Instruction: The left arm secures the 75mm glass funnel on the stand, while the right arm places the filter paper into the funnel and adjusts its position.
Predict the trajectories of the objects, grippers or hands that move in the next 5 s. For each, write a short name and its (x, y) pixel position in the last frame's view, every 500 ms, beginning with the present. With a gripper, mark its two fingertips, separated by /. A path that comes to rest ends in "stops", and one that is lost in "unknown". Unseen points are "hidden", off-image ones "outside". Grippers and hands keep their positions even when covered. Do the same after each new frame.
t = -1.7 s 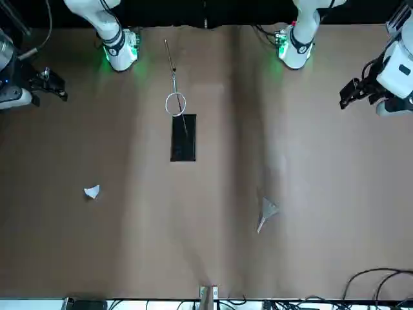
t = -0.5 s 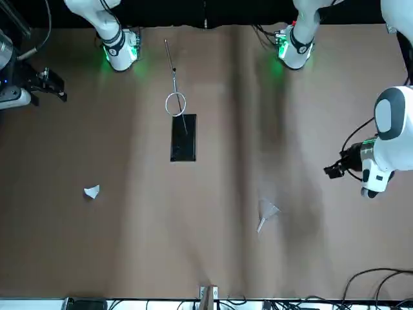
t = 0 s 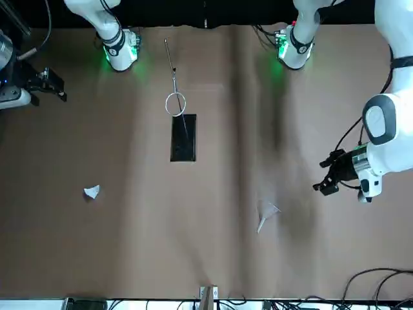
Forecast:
clear funnel: (268, 212) (268, 212) (268, 212) (268, 212) (268, 212) (268, 212) (268, 212) (268, 212) (272, 203) (269, 184) (258, 161)
left gripper: (66, 101)/(65, 98) (66, 101)/(65, 98) (66, 101)/(65, 98) (66, 101)/(65, 98) (67, 102)/(65, 98) (67, 102)/(66, 99) (70, 105)/(68, 102) (75, 118)/(74, 114) (79, 133)/(79, 129) (80, 146)/(78, 146) (80, 160)/(73, 165)
right gripper: (320, 165)/(314, 187) (298, 175)/(299, 201) (292, 182)/(293, 209) (286, 189)/(288, 215) (283, 193)/(284, 216) (279, 196)/(281, 218) (274, 201)/(276, 215) (274, 207)/(274, 214) (280, 203)/(281, 206) (275, 185)/(276, 188) (260, 162)/(262, 166)

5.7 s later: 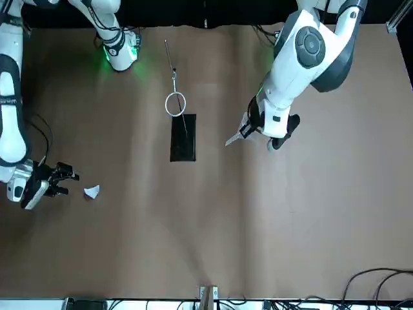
clear funnel: (244, 131) (246, 135) (247, 137) (233, 124) (220, 111) (207, 95) (189, 80) (184, 73) (179, 85) (177, 92) (176, 98)
folded white filter paper: (92, 192) (92, 192) (92, 192) (93, 191) (93, 189) (92, 184) (85, 152) (83, 117) (92, 109) (99, 105) (106, 100)
left gripper: (79, 178)/(68, 192) (84, 183)/(74, 195) (88, 187)/(80, 197) (89, 188)/(83, 195) (90, 189)/(86, 193) (89, 185)/(87, 187) (82, 153)/(81, 156) (80, 119)/(79, 122) (89, 111)/(88, 114) (96, 107)/(95, 109) (102, 102)/(101, 105)
right gripper: (241, 132)/(245, 136) (243, 132)/(246, 136) (242, 131)/(245, 134) (229, 115)/(231, 117) (215, 100)/(218, 101) (202, 82)/(204, 82) (186, 68)/(189, 68) (181, 62)/(183, 62) (178, 73)/(180, 73) (177, 83)/(179, 83) (176, 93)/(179, 93)

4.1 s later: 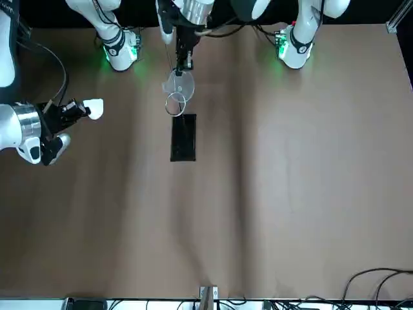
clear funnel: (179, 87) (177, 93) (176, 99) (174, 104) stops
folded white filter paper: (94, 108) (100, 104) (107, 100) (115, 95) (141, 87) (163, 91) (173, 98) (175, 103) stops
left gripper: (90, 110)/(89, 113) (97, 106)/(95, 109) (103, 102)/(102, 104) (110, 97)/(109, 99) (137, 88)/(136, 91) (158, 92)/(158, 95) (169, 96)/(169, 98) (174, 94)/(174, 98) (150, 107)/(150, 111) (119, 124)/(119, 128) (102, 122)/(102, 126)
right gripper: (177, 75)/(180, 75) (177, 84)/(179, 84) (176, 94)/(179, 94) (176, 103)/(179, 103) (196, 111)/(199, 111) (240, 137)/(244, 139) (294, 159)/(296, 164) (323, 151)/(325, 156) (335, 137)/(337, 141) (344, 120)/(346, 125) (346, 116)/(348, 120)

